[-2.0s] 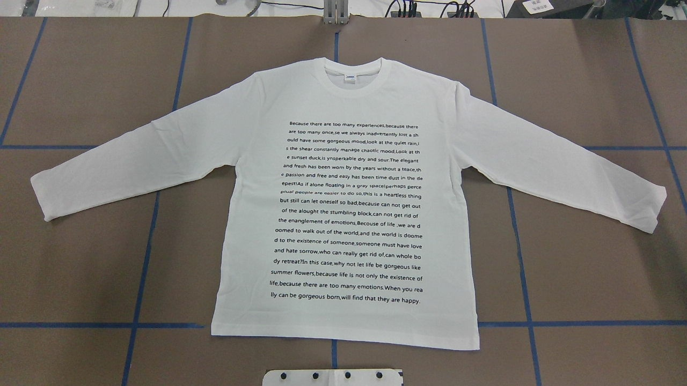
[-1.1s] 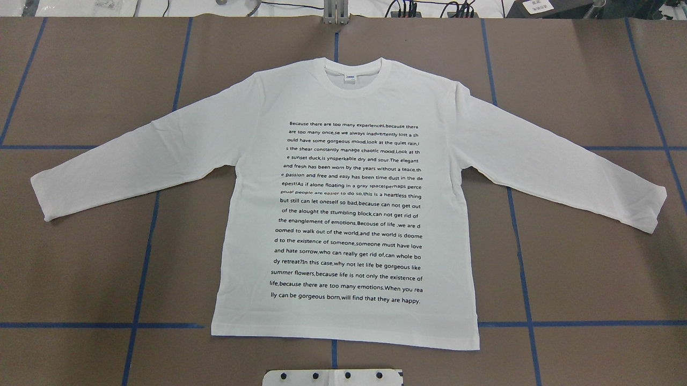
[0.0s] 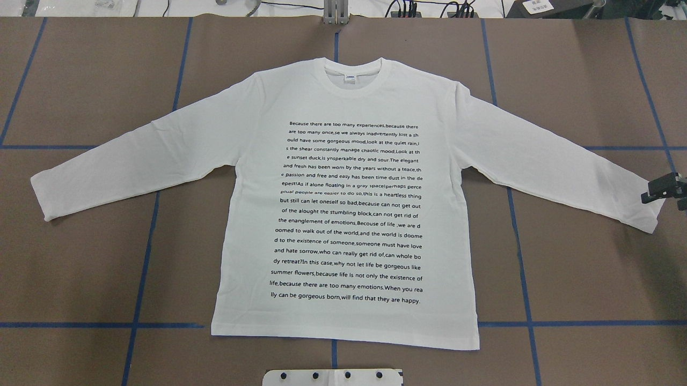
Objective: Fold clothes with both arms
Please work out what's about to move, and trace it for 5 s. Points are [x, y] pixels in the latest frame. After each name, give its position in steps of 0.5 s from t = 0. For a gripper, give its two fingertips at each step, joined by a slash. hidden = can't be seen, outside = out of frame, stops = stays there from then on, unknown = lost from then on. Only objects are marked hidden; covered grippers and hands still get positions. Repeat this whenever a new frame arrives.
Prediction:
white long-sleeve printed shirt: [348, 196] [348, 196] [348, 196] [348, 196] [348, 196] [348, 196] [347, 196] [343, 196] [331, 198] [316, 200] [315, 200]
robot's right gripper: [643, 200]/[678, 206] [639, 208]/[668, 217] [634, 196]/[662, 205] [642, 195]/[668, 203] [646, 195]/[670, 203] [653, 197]/[659, 199] [657, 192]/[657, 192] [610, 164]/[610, 164] [476, 118]/[476, 118] [310, 108]/[311, 108] [257, 123]/[257, 123]

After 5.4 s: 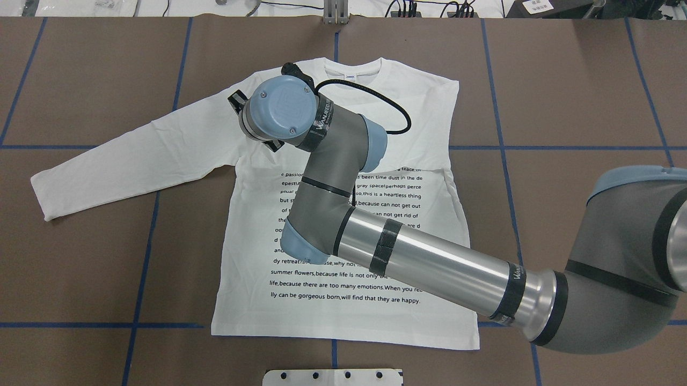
white long-sleeve printed shirt: [315, 200] [315, 200] [315, 200] [315, 200] [315, 200] [315, 200] [315, 200] [315, 200] [315, 200] [317, 200] [331, 200]
robot's left gripper: outside outside outside outside outside/[15, 182] [15, 182]/[41, 182] [25, 181]/[49, 182] [30, 183]/[52, 183] [42, 184]/[47, 183] [67, 161]/[68, 161] [176, 129]/[177, 129]
robot's right gripper: [248, 126]/[248, 126] [244, 131]/[245, 132] [228, 116]/[253, 144] [274, 109]/[302, 144] [362, 106]/[389, 140] [382, 109]/[409, 143] [384, 110]/[411, 143] [384, 109]/[411, 143] [384, 110]/[411, 143] [392, 107]/[419, 141] [484, 88]/[513, 120]

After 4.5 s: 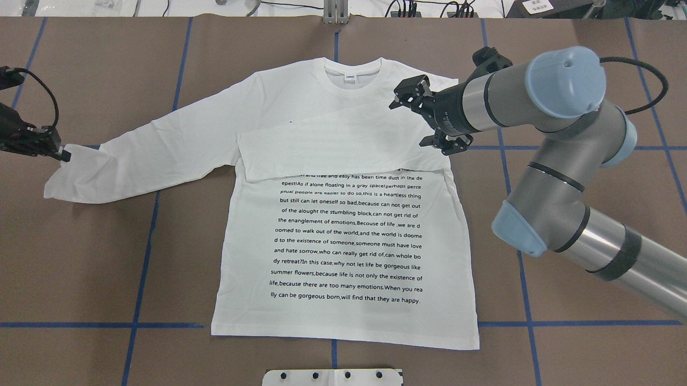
white long-sleeve printed shirt: [317, 199] [331, 200] [340, 203] [344, 205] [347, 207] stops
robot's left gripper: [69, 160]/[70, 159] [182, 129]/[183, 128] [325, 109]/[326, 109] [401, 115]/[402, 115] [422, 141]/[423, 140] [439, 148]/[440, 148] [443, 145]/[443, 144] [437, 160]/[454, 145] [412, 182]/[434, 162] [342, 181]/[367, 163] [309, 187]/[337, 168]
robot's right gripper: [394, 106]/[421, 140] [488, 88]/[517, 119] [552, 96]/[582, 123] [583, 106]/[614, 131] [592, 109]/[624, 134] [597, 113]/[629, 138] [598, 114]/[629, 139] [594, 114]/[625, 139] [547, 141]/[578, 168] [489, 213]/[522, 241] [460, 290]/[491, 319]

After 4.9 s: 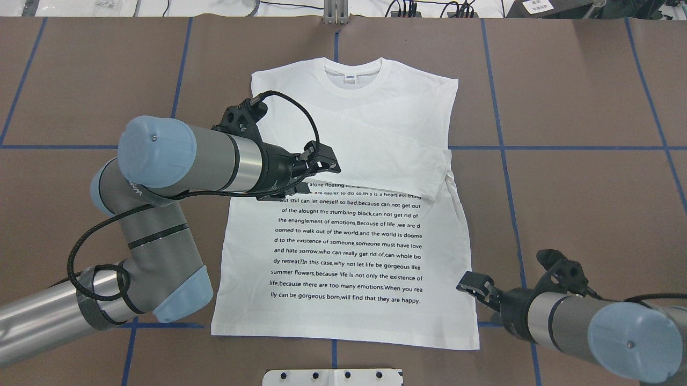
robot's left gripper: [310, 187]/[338, 168] [306, 187]/[334, 168] [301, 186]/[329, 167] [300, 186]/[328, 167] [300, 185]/[328, 166] [291, 188]/[319, 170] [288, 190]/[315, 172] [287, 191]/[315, 172] stops
robot's right gripper: [460, 283]/[492, 312] [460, 326]/[491, 353] [462, 336]/[491, 361] [463, 339]/[487, 360] [464, 343]/[485, 361] [466, 348]/[482, 361] [467, 350]/[477, 359] [472, 353]/[472, 353] [467, 350]/[475, 357] [469, 349]/[479, 357] [470, 349]/[481, 358]

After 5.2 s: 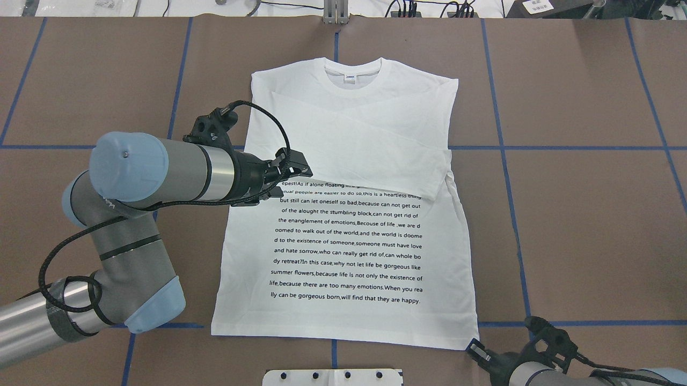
robot's left gripper: [283, 190]/[309, 172] [283, 190]/[309, 172] [283, 190]/[309, 171] [283, 190]/[309, 171] [276, 190]/[303, 171] [270, 189]/[296, 170] [269, 189]/[295, 170] [269, 189]/[295, 170] [269, 190]/[295, 171] [269, 192]/[296, 173] [239, 237]/[266, 221]
robot's right gripper: [470, 349]/[482, 360] [470, 350]/[482, 361] [471, 353]/[477, 358] [471, 351]/[471, 351] [466, 342]/[472, 347] [446, 331]/[470, 351] [456, 330]/[479, 349] [462, 328]/[484, 347] [467, 335]/[476, 342] [471, 341]/[472, 342] [474, 344]/[475, 345]

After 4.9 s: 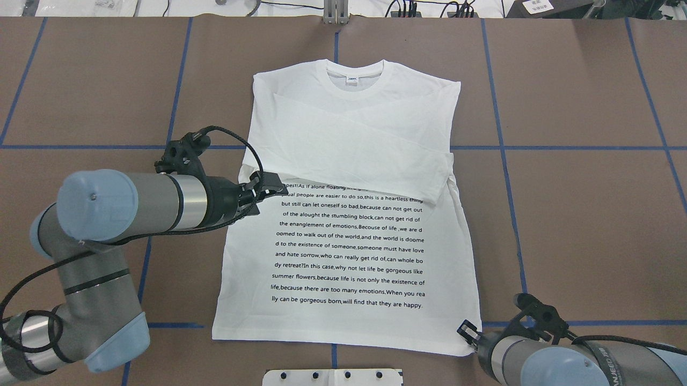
white long-sleeve printed shirt: [350, 213] [351, 216] [351, 216] [351, 217] [351, 217] [351, 219] [351, 224] [345, 224] [344, 194] [347, 158] [347, 153]
robot's left gripper: [245, 229]/[271, 212] [213, 288]/[242, 274] [206, 310]/[237, 296] [207, 332]/[237, 319] [212, 335]/[232, 327] [224, 331]/[224, 331] [222, 353]/[222, 353] [224, 337]/[225, 337] [237, 204]/[238, 204] [233, 111]/[233, 111] [244, 95]/[245, 95]
robot's right gripper: [474, 343]/[475, 344] [472, 347]/[474, 348] [472, 346]/[473, 347] [471, 345]/[472, 346] [470, 343]/[471, 344] [469, 341]/[470, 342] [468, 343]/[469, 344] [465, 311]/[466, 312] [457, 208]/[458, 209] [454, 118]/[455, 119] [447, 101]/[448, 102]

